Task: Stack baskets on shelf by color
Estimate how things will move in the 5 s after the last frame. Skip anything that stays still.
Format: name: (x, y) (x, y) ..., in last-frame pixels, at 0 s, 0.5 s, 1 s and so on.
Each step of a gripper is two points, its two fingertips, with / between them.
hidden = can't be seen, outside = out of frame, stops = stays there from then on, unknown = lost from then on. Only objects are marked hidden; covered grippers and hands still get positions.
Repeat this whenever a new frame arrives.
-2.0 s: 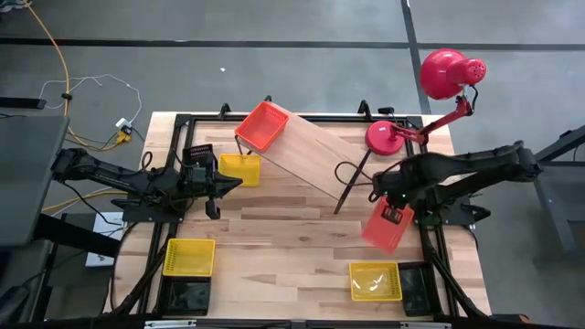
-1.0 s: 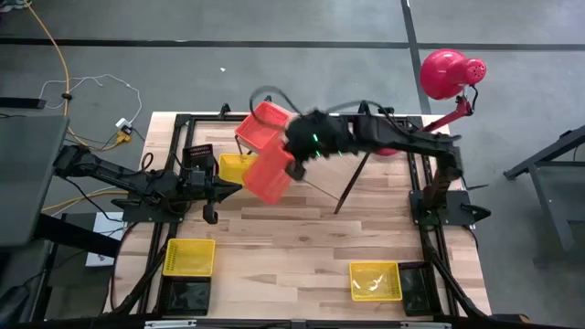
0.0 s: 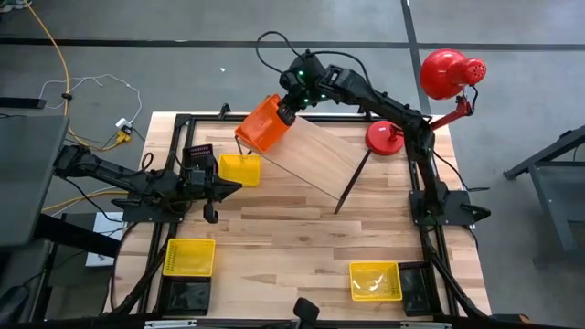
robot's left gripper: (242, 186)/(242, 186) (242, 186)/(242, 186) (242, 186)/(242, 186) (242, 187)/(242, 187) (243, 188)/(243, 188) (243, 185)/(243, 185) (242, 181)/(242, 181) (241, 177)/(241, 177) stops
robot's right gripper: (278, 106)/(278, 106) (278, 106)/(278, 106) (275, 110)/(279, 106) (280, 109)/(284, 102) (272, 109)/(272, 109) (285, 100)/(285, 100) (282, 103)/(282, 103) (282, 109)/(282, 109) (287, 113)/(287, 113) (289, 134)/(289, 134) (286, 128)/(286, 128)

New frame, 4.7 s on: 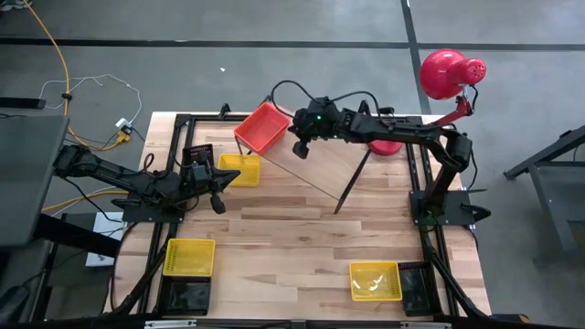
yellow plastic basket: (375, 281) (375, 281) (375, 281) (375, 281) (375, 281) (375, 281) (375, 281) (375, 281) (375, 281) (373, 276) (371, 269)
robot's right gripper: (288, 131)/(288, 131) (285, 126)/(285, 126) (290, 126)/(290, 126) (325, 168)/(325, 168) (362, 231)/(362, 231) (386, 264)/(386, 264) (394, 286)/(394, 286) (382, 276)/(382, 276) (390, 268)/(390, 268) (389, 265)/(389, 265) (390, 257)/(390, 257)

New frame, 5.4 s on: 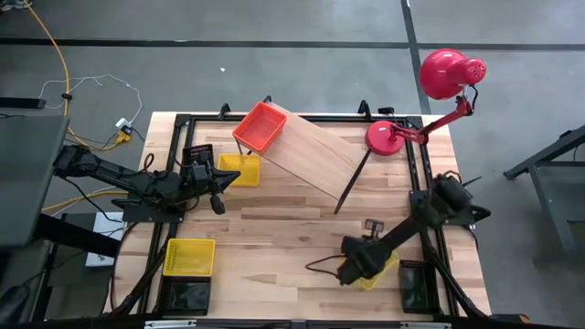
yellow plastic basket: (369, 263) (363, 260) (362, 260) (362, 260) (362, 260) (362, 260) (362, 260) (356, 264) (304, 220) (298, 155) (295, 157)
robot's right gripper: (368, 244)/(368, 244) (357, 242)/(357, 242) (373, 239)/(373, 239) (367, 241)/(372, 233) (368, 242)/(372, 233) (368, 240)/(371, 234) (369, 241)/(371, 236) (366, 246)/(366, 245) (319, 198)/(319, 198) (315, 141)/(316, 141) (310, 143)/(310, 143)

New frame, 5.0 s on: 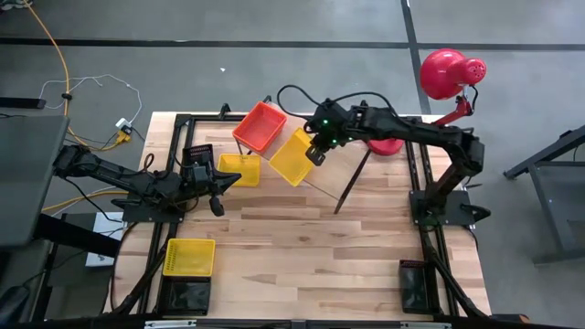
yellow plastic basket: (295, 157) (292, 154) (293, 154) (293, 154) (289, 149) (287, 144) stops
robot's left gripper: (241, 176)/(241, 176) (241, 176)/(241, 176) (241, 176)/(241, 176) (241, 176)/(241, 176) (241, 176)/(241, 176) (241, 176)/(241, 176) (241, 177)/(241, 177) (243, 185)/(243, 185) (243, 185)/(243, 185) (244, 190)/(244, 190) (251, 200)/(251, 209)
robot's right gripper: (310, 143)/(310, 143) (306, 136)/(308, 134) (306, 147)/(309, 139) (308, 184)/(308, 183) (298, 168)/(298, 168) (300, 157)/(300, 157) (312, 166)/(312, 166) (318, 184)/(318, 184) (336, 184)/(336, 184) (340, 201)/(340, 201) (327, 212)/(327, 212)

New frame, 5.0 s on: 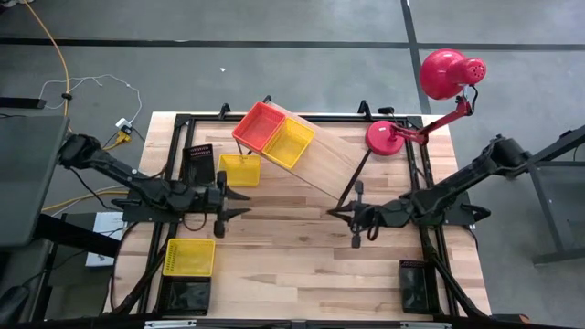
yellow plastic basket: (239, 170) (239, 170) (239, 170) (244, 173) (258, 177) (270, 174) (279, 158) (288, 142) (291, 140) (291, 146) (291, 151)
robot's left gripper: (251, 200)/(251, 209) (239, 184)/(244, 195) (236, 179)/(241, 190) (240, 188)/(241, 193) (260, 221)/(260, 221) (281, 163)/(281, 163) (297, 147)/(297, 147) (297, 148)/(297, 148) (302, 152)/(302, 152) (302, 152)/(305, 156) (297, 141)/(305, 149)

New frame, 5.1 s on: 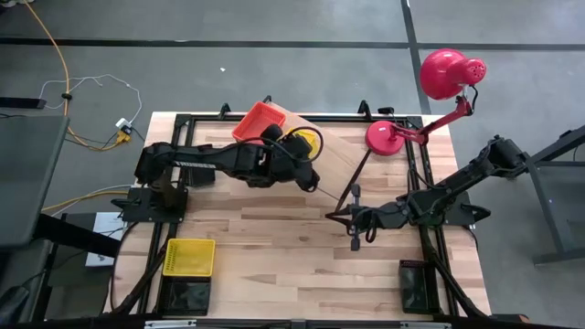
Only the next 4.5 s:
robot's left gripper: (301, 141)/(307, 150) (278, 133)/(279, 134) (250, 145)/(250, 145) (256, 185)/(256, 185) (267, 179)/(267, 179) (272, 175)/(272, 175) (273, 174)/(273, 174) (273, 174)/(273, 174) (267, 174)/(267, 174) (252, 209)/(252, 209)
robot's right gripper: (325, 217)/(325, 217) (324, 212)/(324, 212) (316, 187)/(316, 187) (300, 169)/(300, 169) (300, 160)/(300, 160) (294, 155)/(294, 155) (292, 145)/(292, 145) (292, 149)/(292, 149) (316, 181)/(316, 181) (333, 224)/(333, 224)

